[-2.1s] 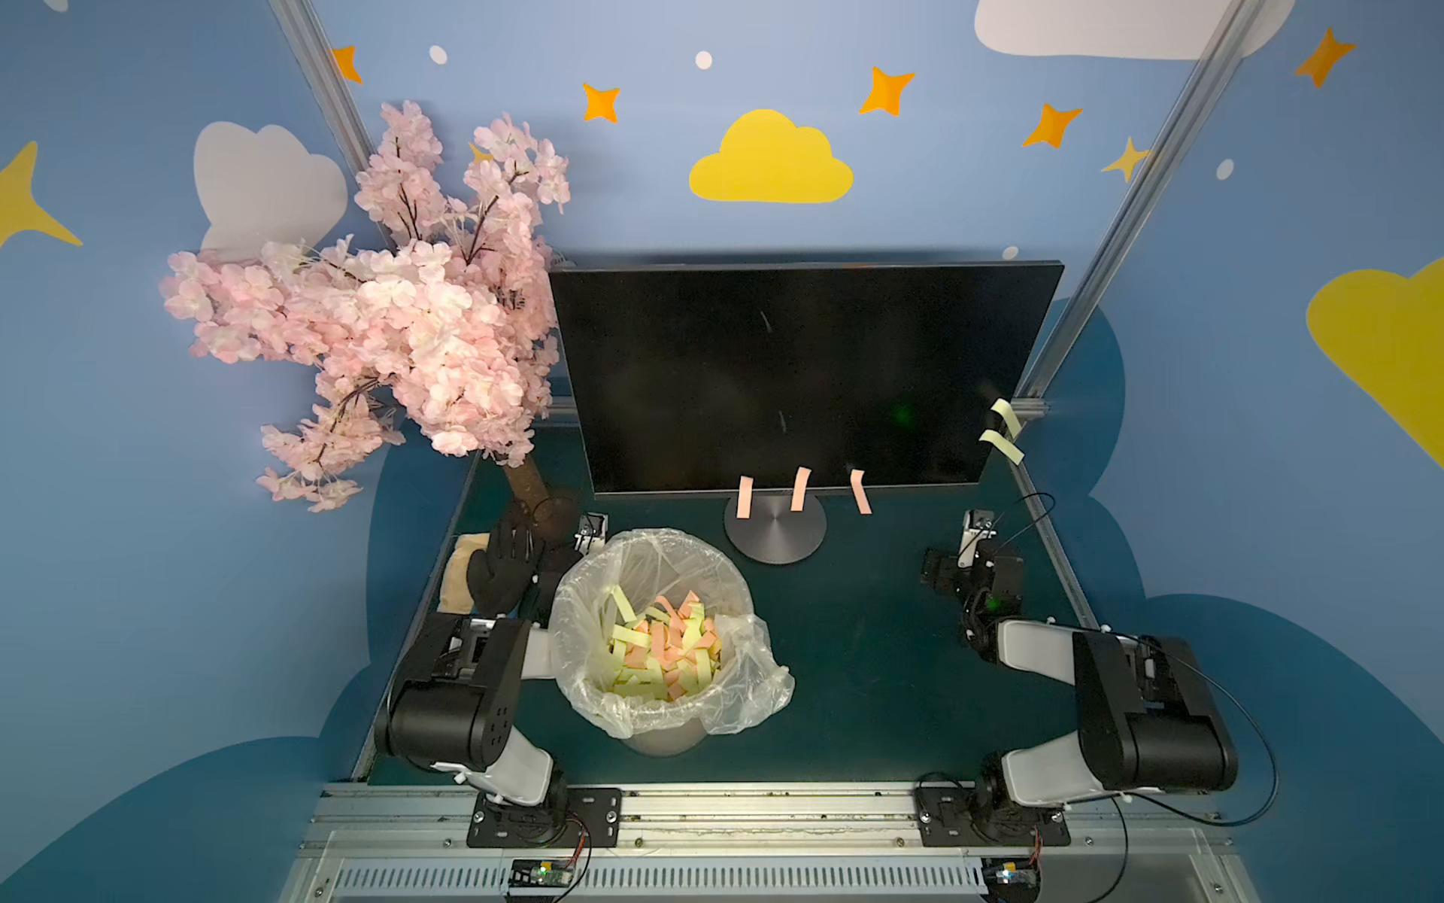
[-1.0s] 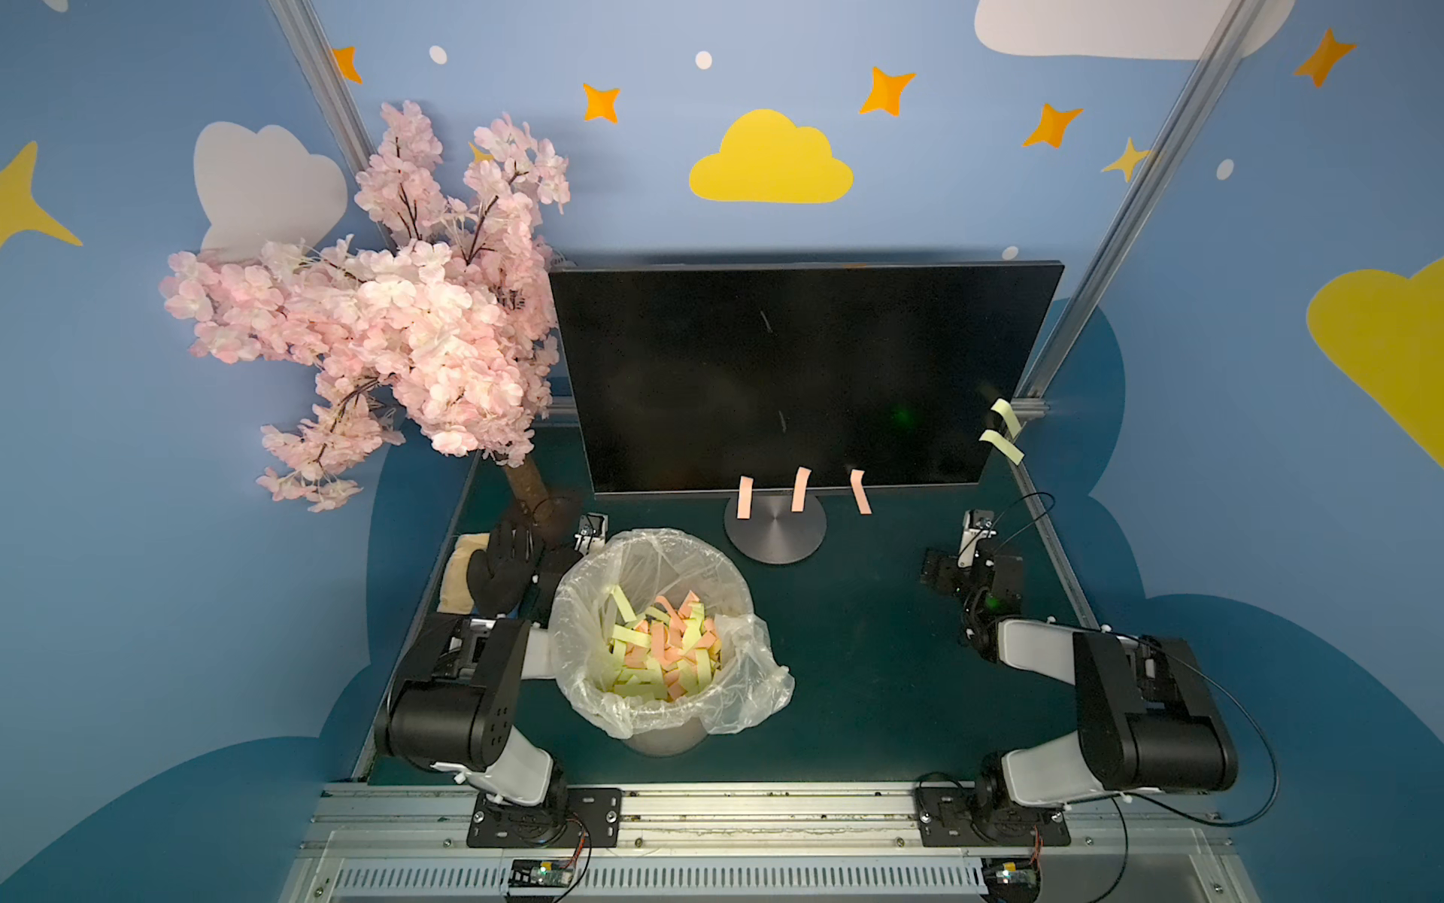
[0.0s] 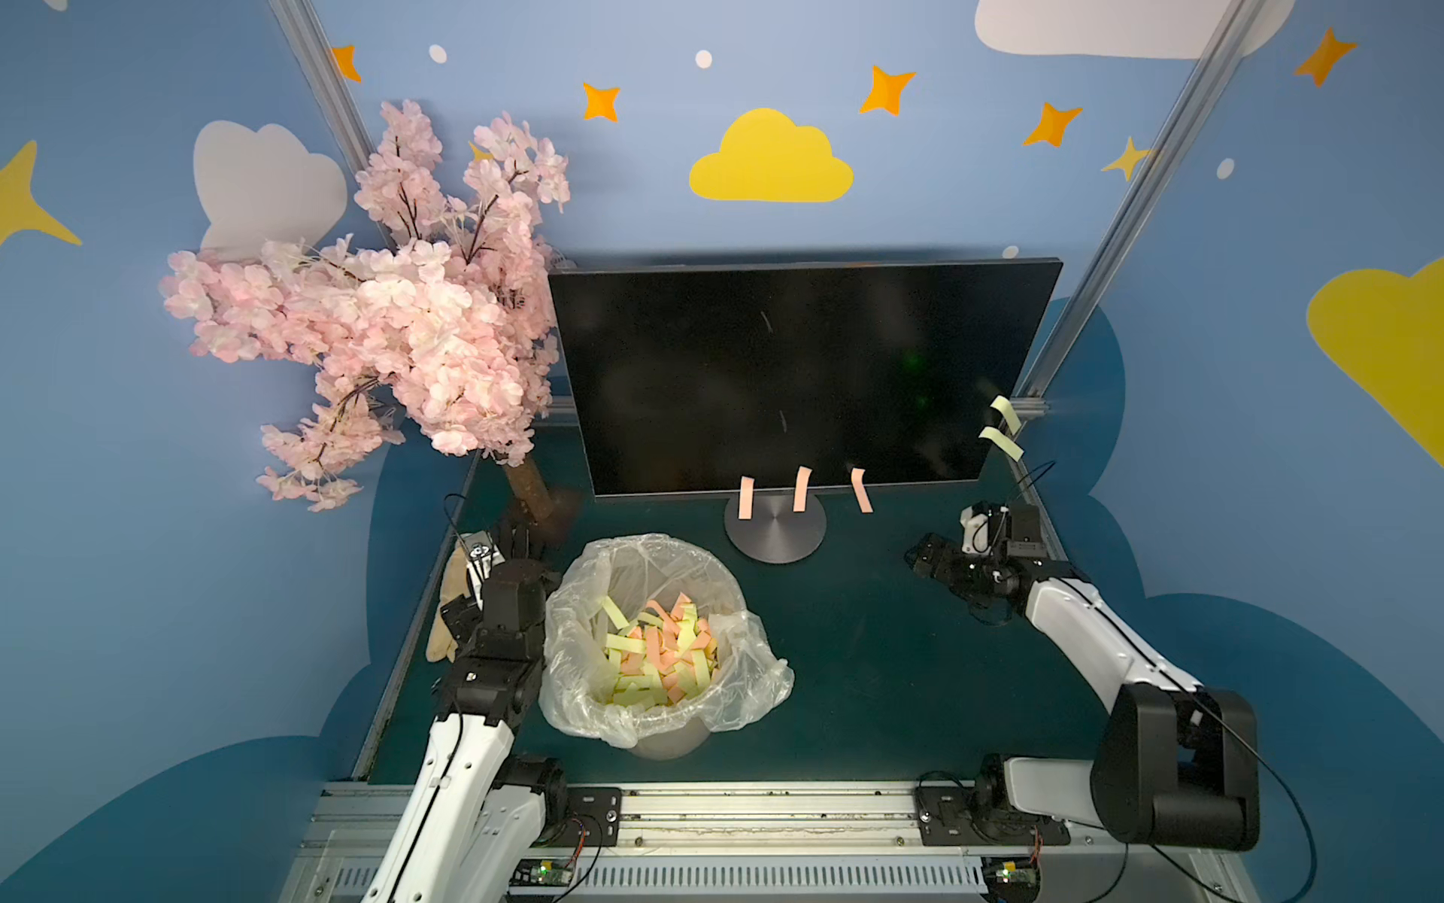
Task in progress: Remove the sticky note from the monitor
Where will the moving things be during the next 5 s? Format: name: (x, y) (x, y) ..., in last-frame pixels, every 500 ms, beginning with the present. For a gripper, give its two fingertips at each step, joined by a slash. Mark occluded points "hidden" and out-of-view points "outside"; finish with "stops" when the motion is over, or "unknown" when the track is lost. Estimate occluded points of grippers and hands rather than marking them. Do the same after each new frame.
robot's left gripper: (465, 597)/(530, 568) (397, 638)/(470, 598) (358, 598)/(443, 554) (485, 539)/(557, 523) (571, 509)/(622, 510) (721, 494)/(767, 508) (761, 479)/(806, 493) stops
robot's right gripper: (908, 557)/(949, 580) (898, 575)/(939, 596) (892, 565)/(933, 583) (890, 543)/(924, 565) (885, 507)/(905, 535) (868, 493)/(882, 521) (861, 493)/(872, 516) (860, 493)/(870, 512) (861, 486)/(868, 501) (862, 488)/(867, 499) (869, 500)/(869, 500)

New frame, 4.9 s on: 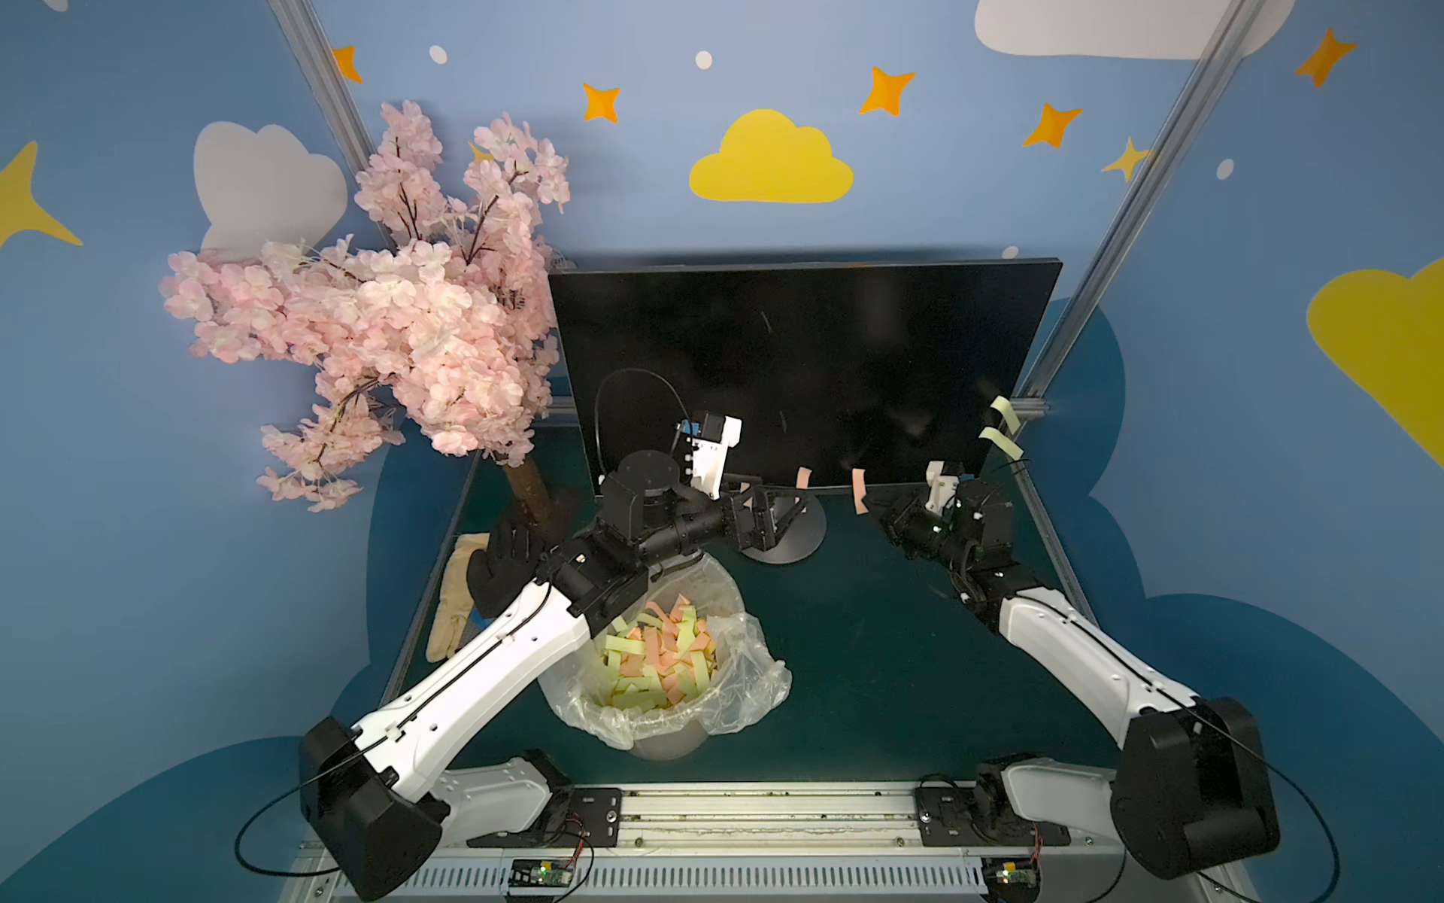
pink sticky note: (860, 492) (868, 505) (818, 497) (722, 537) (676, 590) (663, 675) stops
robot's left gripper: (762, 481)/(807, 494) (740, 494)/(786, 510) (704, 528)/(755, 542) (625, 539)/(680, 542) (574, 552)/(626, 538) (573, 551)/(625, 538) (625, 530)/(681, 526) (704, 515)/(755, 520) (750, 511)/(795, 518) stops
robot's right gripper: (866, 498)/(867, 499) (876, 509)/(876, 509) (833, 503)/(833, 503) (730, 539)/(730, 539) (678, 584)/(678, 583) (660, 589)/(677, 569) (734, 530)/(769, 509) (806, 503)/(840, 509) (817, 503)/(838, 520) (797, 507)/(810, 521) (793, 502)/(802, 511)

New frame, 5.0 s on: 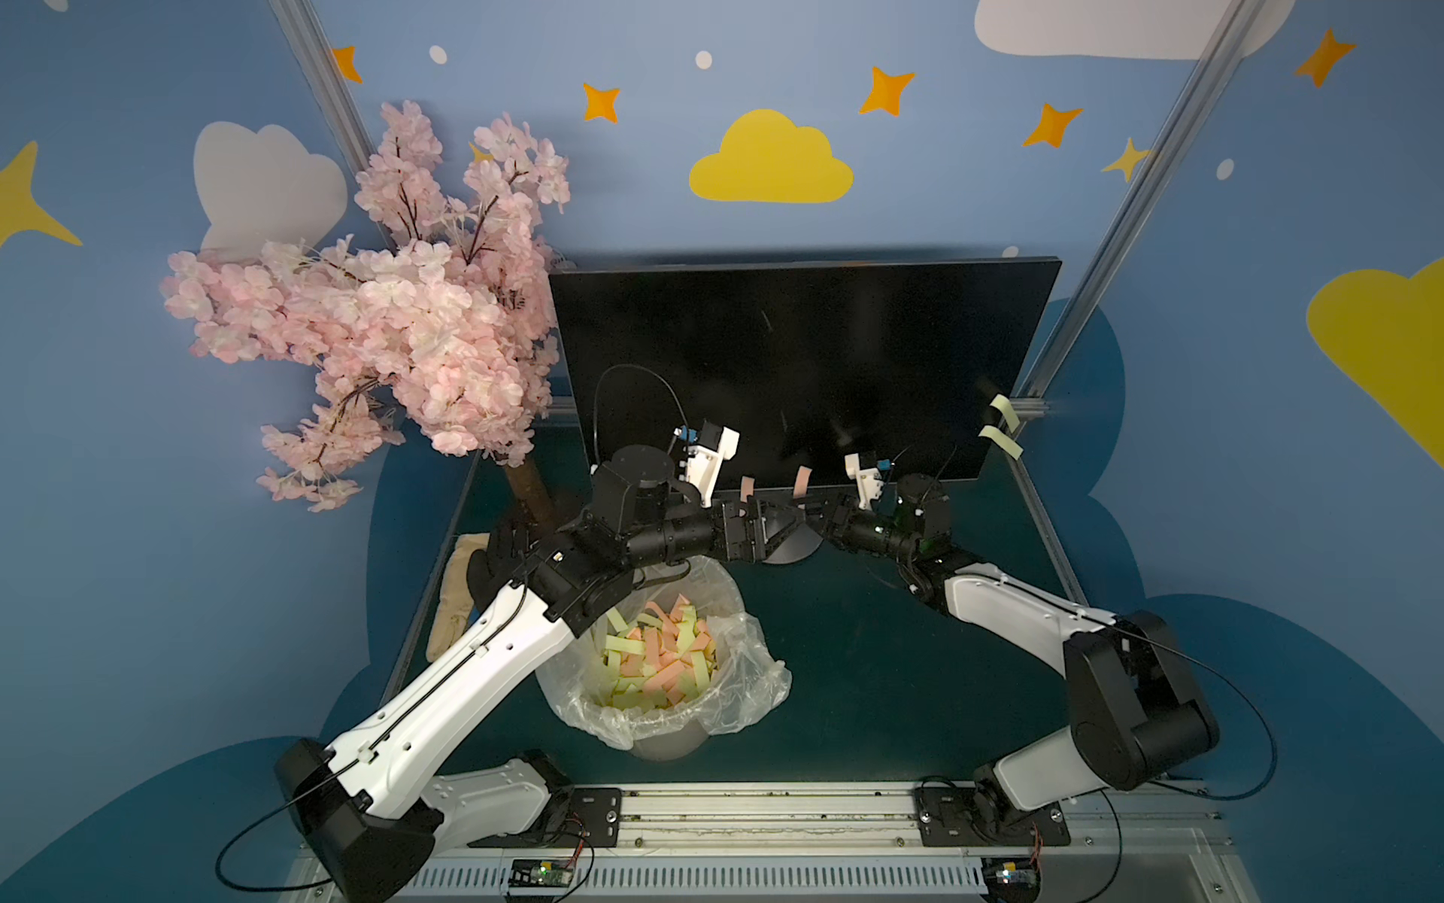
pink sticky note: (801, 488) (799, 488) (800, 490) (808, 504) (789, 505) (739, 520) (674, 559) (668, 602) (662, 619) stops
robot's left gripper: (758, 509)/(802, 514) (758, 509)/(802, 514) (758, 509)/(802, 514) (755, 506)/(799, 511) (722, 505)/(766, 508) (657, 523)/(703, 526) (597, 557)/(642, 552) (581, 560)/(626, 553) (585, 557)/(629, 550) (623, 540)/(670, 535) (675, 517)/(721, 515)
robot's right gripper: (793, 502)/(802, 511) (795, 505)/(799, 508) (798, 510)/(798, 510) (804, 531)/(804, 531) (790, 532)/(790, 532) (749, 539)/(749, 539) (688, 585)/(688, 585) (655, 615)/(670, 594) (681, 575)/(705, 550) (743, 518)/(785, 506) (776, 516)/(809, 529)

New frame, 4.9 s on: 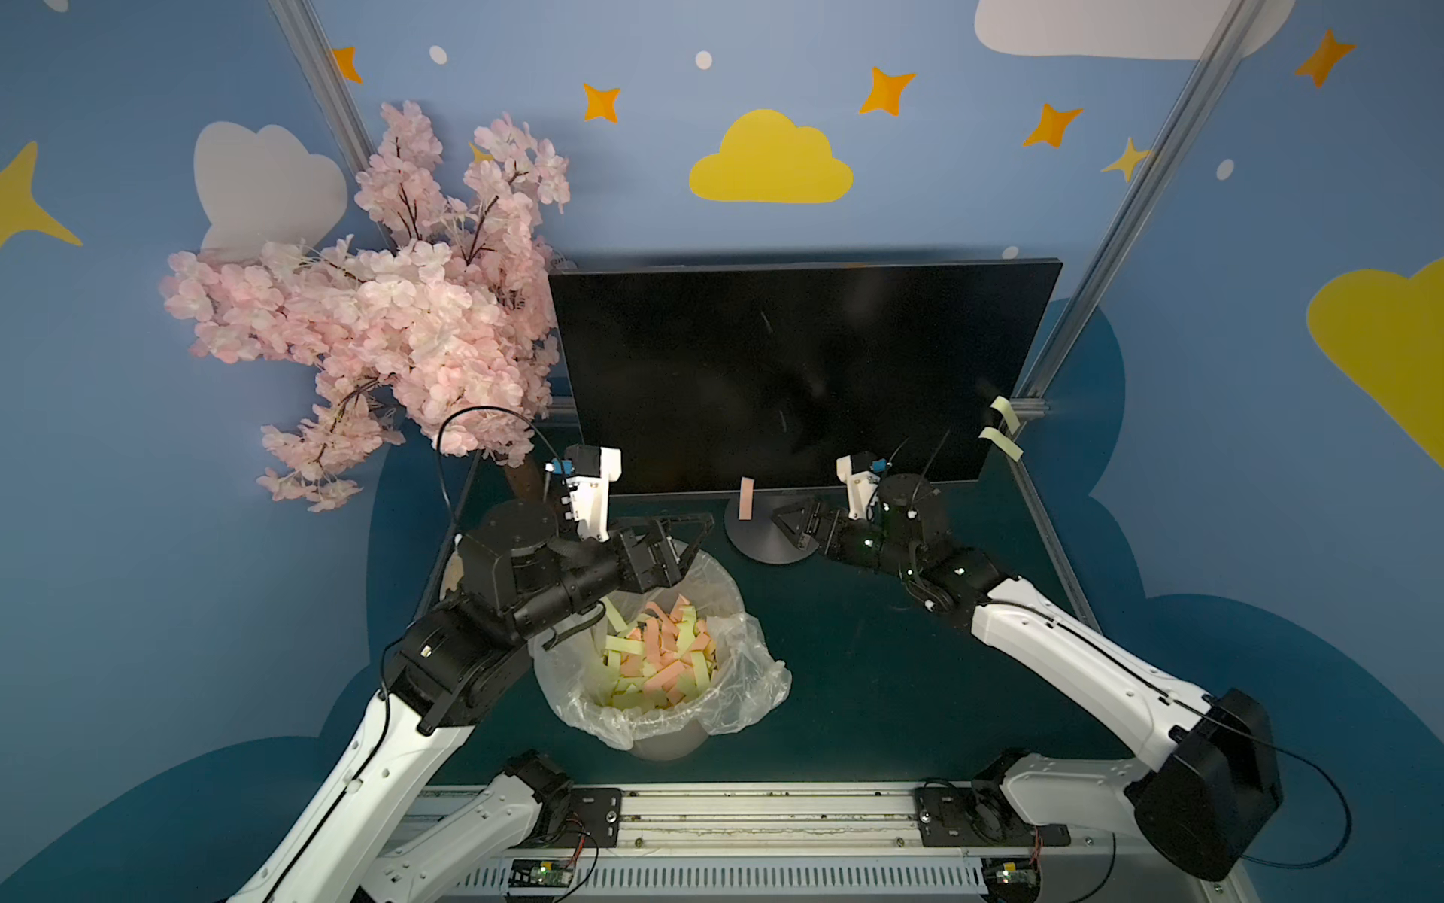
pink sticky note: (745, 497) (745, 497) (745, 497) (745, 497) (745, 497) (745, 497) (748, 497) (757, 499) (761, 507) (721, 524) (671, 570)
robot's left gripper: (664, 520)/(710, 518) (709, 505)/(752, 504) (720, 503)/(762, 501) (722, 503)/(765, 501) (725, 506)/(768, 503) (727, 509)/(771, 507) (727, 510)/(771, 507) (715, 514)/(758, 515) (684, 535)/(728, 539) (635, 559)/(681, 564) (603, 559)/(652, 561)
robot's right gripper: (775, 513)/(809, 526) (761, 528)/(783, 538) (742, 524)/(759, 530) (735, 521)/(752, 526) (732, 515)/(746, 519) (738, 512)/(743, 513) (741, 515)/(741, 515) (748, 523)/(748, 523) (763, 528)/(763, 528) (732, 544)/(732, 544) (675, 599)/(675, 599)

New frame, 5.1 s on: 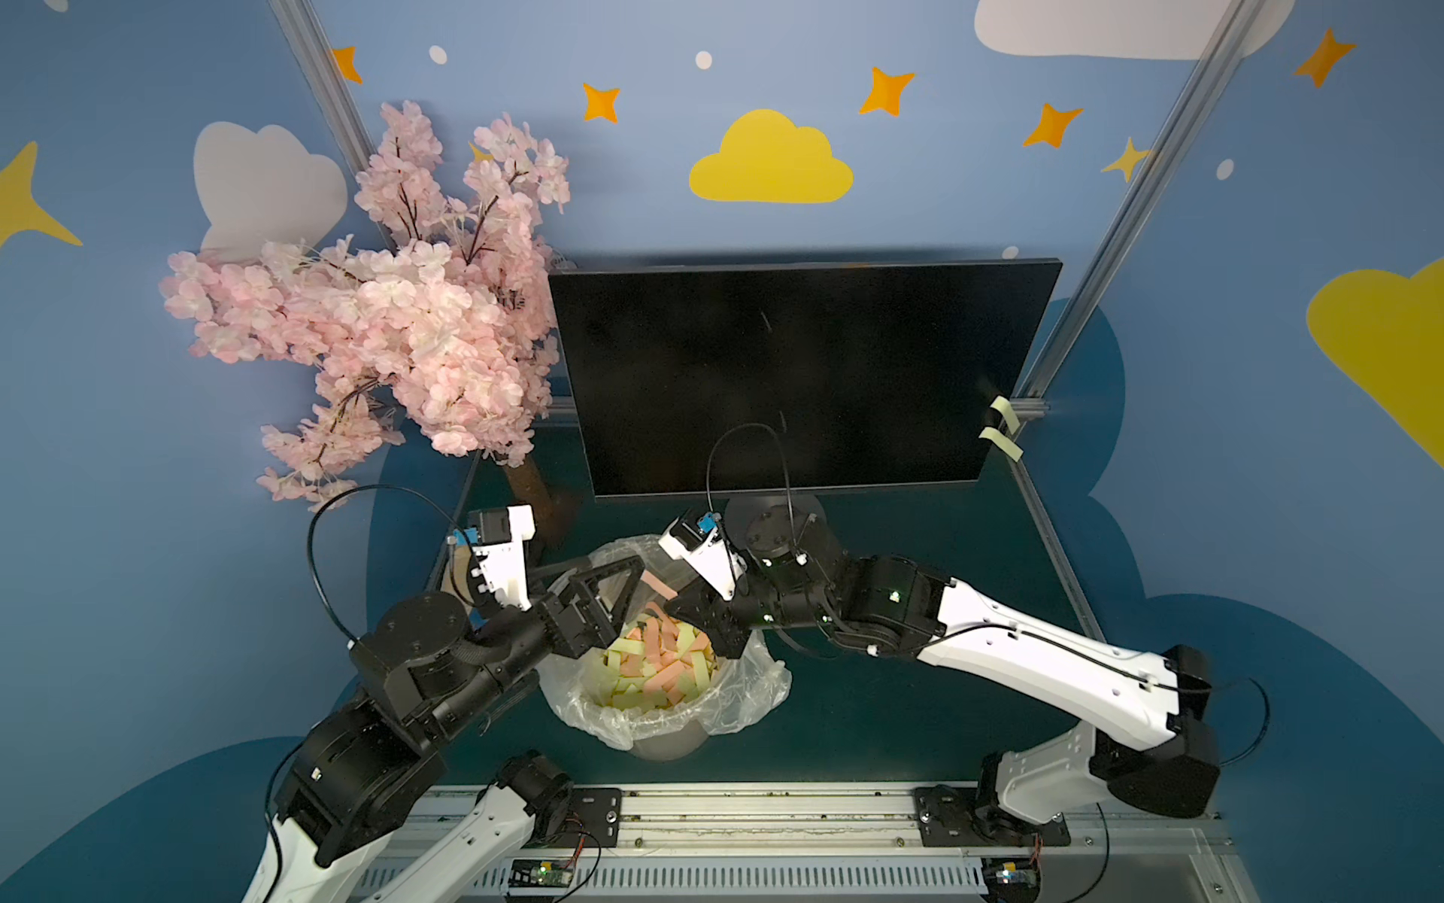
pink sticky note: (657, 585) (650, 630) (662, 621) (674, 623) (670, 686) hidden hidden hidden hidden (686, 684) (686, 684)
robot's left gripper: (591, 560)/(641, 560) (574, 560)/(624, 555) (581, 563)/(632, 558) (584, 569)/(635, 562) (585, 570)/(635, 563) (587, 573)/(637, 565) (588, 573)/(638, 565) (590, 572)/(639, 563) (593, 571)/(643, 563) (604, 563)/(654, 557) (668, 524)/(714, 525)
robot's right gripper: (667, 606)/(669, 604) (655, 614)/(676, 582) (658, 598)/(691, 552) (669, 605)/(701, 559) (662, 672)/(683, 619) (665, 702)/(681, 645) (668, 723)/(679, 663) (677, 721)/(688, 659) (690, 713)/(701, 648) (690, 638)/(711, 574) (779, 520)/(821, 484)

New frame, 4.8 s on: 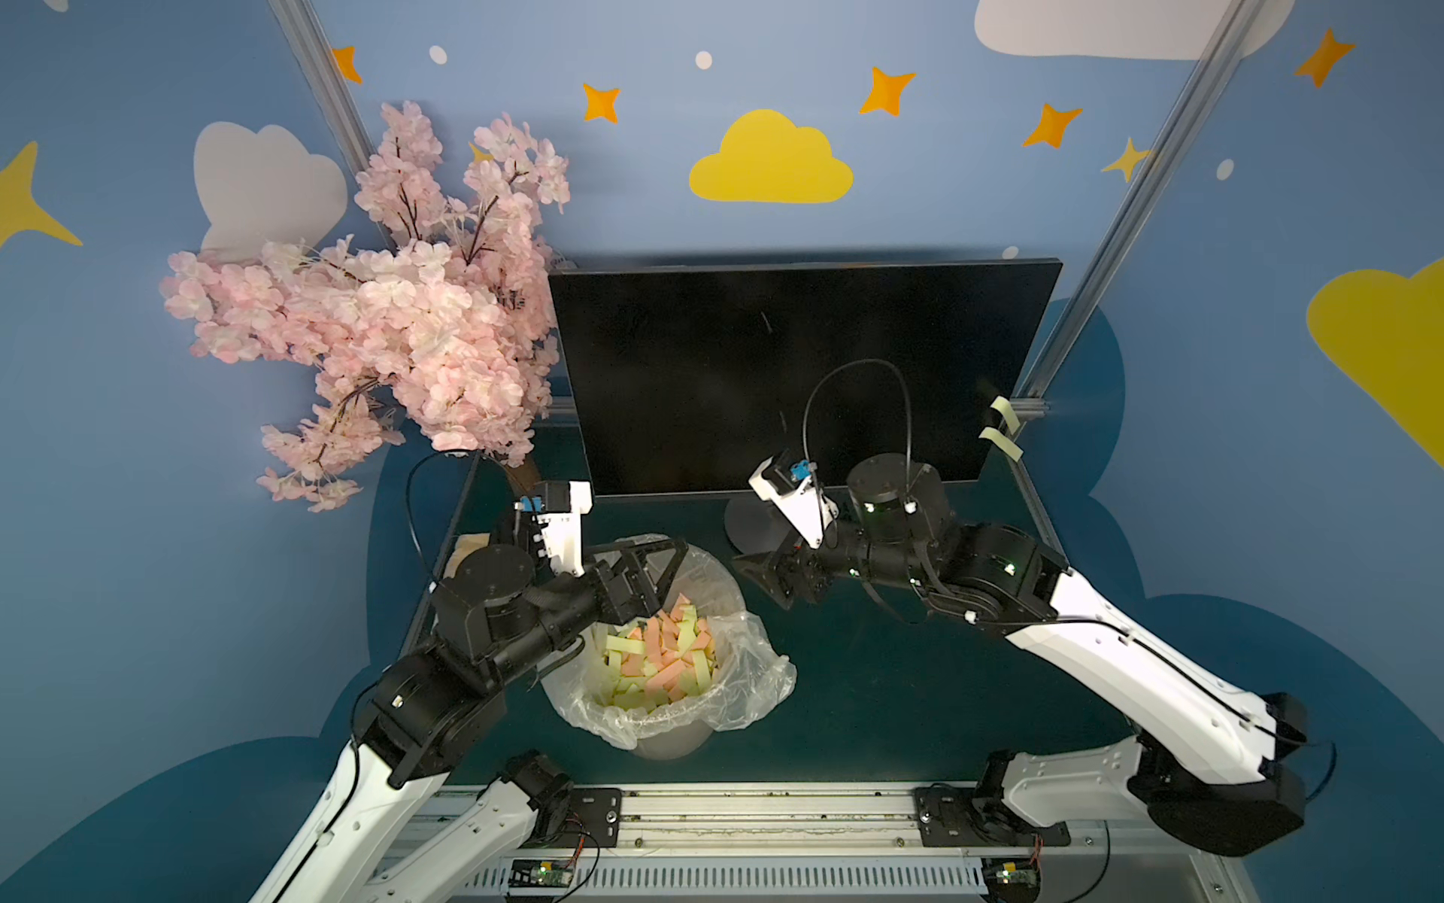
light green sticky note: (1002, 442) (1002, 442) (1002, 442) (1002, 442) (1002, 442) (1002, 442) (1000, 442) (1000, 444) (964, 481) (904, 507) (808, 508)
robot's left gripper: (636, 544)/(684, 543) (717, 510)/(760, 515) (823, 486)/(864, 500) (903, 491)/(941, 511) (921, 497)/(957, 514) (921, 496)/(957, 513) (918, 497)/(954, 512) (918, 497)/(954, 512) (905, 510)/(941, 525) (842, 515)/(880, 542) (713, 495)/(759, 504)
robot's right gripper: (734, 561)/(769, 512) (857, 483)/(906, 466) (972, 466)/(1021, 481) (1063, 452)/(1095, 484) (1044, 440)/(1059, 462) (1010, 429)/(1025, 449) (1004, 432)/(1017, 449) (1010, 445)/(1011, 446) (998, 482)/(998, 482) (925, 524)/(925, 524) (824, 508)/(824, 508)

